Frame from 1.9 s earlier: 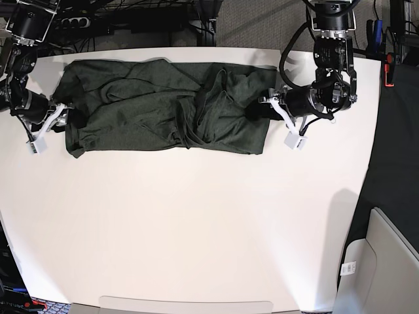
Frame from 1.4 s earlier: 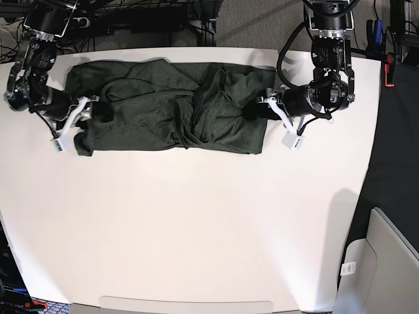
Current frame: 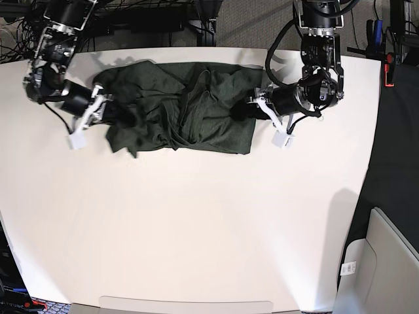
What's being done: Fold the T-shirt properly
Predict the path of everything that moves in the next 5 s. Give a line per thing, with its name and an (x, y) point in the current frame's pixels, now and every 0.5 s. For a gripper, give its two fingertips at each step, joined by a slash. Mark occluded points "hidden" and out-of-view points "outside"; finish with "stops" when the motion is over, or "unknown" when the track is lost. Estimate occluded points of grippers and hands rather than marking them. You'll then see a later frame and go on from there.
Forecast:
dark green T-shirt: (183, 107) (195, 108) (206, 108) (211, 108) stops
robot's left gripper: (239, 115)/(234, 115) (237, 117)/(232, 117) (237, 116)/(233, 115) (241, 111)/(231, 111) (241, 113)/(231, 113) (241, 112)/(231, 113) (250, 116)/(240, 116) (283, 127)/(272, 128) (274, 124)/(263, 123) (234, 127)/(223, 122) (207, 120)/(196, 114)
robot's right gripper: (133, 120)/(131, 121) (224, 124)/(222, 125) (225, 131)/(223, 132) (230, 126)/(217, 135) (194, 104)/(184, 113) (233, 83)/(224, 96) (254, 77)/(248, 92) (254, 88)/(247, 103) (199, 142)/(189, 154) (185, 142)/(173, 154) (196, 137)/(183, 147)

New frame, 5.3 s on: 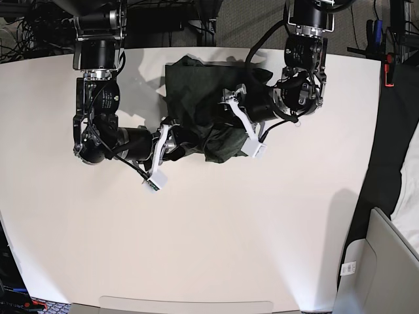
dark green T-shirt: (213, 108) (216, 108) (218, 109) (219, 110) (219, 110) (219, 110) (220, 113) (221, 118) (221, 118) (217, 116) (215, 120)
robot's left gripper: (208, 123)/(197, 119) (233, 133)/(221, 130) (250, 133)/(240, 130) (272, 134)/(263, 131) (243, 121)/(233, 115) (221, 95)/(216, 92) (223, 92)/(218, 90) (222, 81)/(217, 78) (231, 68)/(226, 65) (242, 88)/(238, 86) (268, 132)/(264, 131)
robot's right gripper: (195, 137)/(182, 147) (192, 135)/(179, 145) (194, 131)/(182, 142) (194, 131)/(181, 142) (224, 173)/(212, 184) (242, 151)/(238, 156) (244, 143)/(240, 147) (255, 164)/(251, 168) (225, 164)/(221, 169) (204, 135)/(200, 140) (179, 121)/(175, 126)

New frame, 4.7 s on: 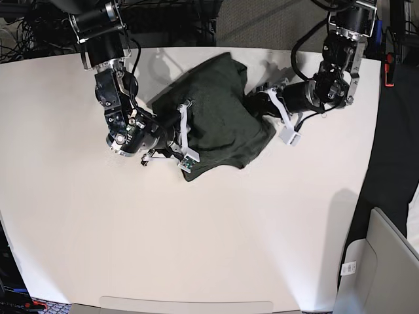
dark green T-shirt: (213, 118) (216, 122) (217, 124) (215, 128) (194, 147) (184, 158) (164, 170) (160, 170) stops
robot's left gripper: (254, 109)/(249, 107) (269, 135)/(265, 134) (311, 133)/(306, 134) (319, 132)/(314, 132) (329, 133)/(325, 134) (330, 129)/(326, 129) (329, 130)/(325, 130) (329, 128)/(324, 128) (348, 104)/(343, 105) (348, 68)/(343, 68) (346, 34)/(343, 34)
robot's right gripper: (190, 127)/(186, 133) (167, 131)/(162, 136) (223, 109)/(220, 116) (232, 100)/(230, 106) (199, 127)/(195, 132) (190, 141)/(186, 146) (169, 155)/(165, 159) (189, 151)/(185, 157) (176, 92)/(171, 97) (152, 58)/(147, 61) (105, 13)/(100, 17)

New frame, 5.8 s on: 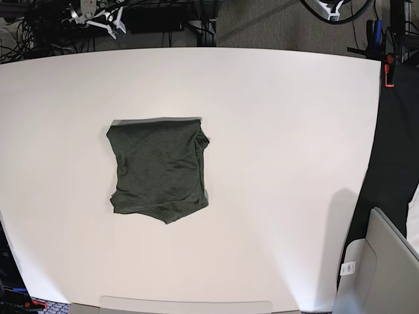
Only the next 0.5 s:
robot's right gripper: outside/(113, 0) (147, 12)/(143, 13)

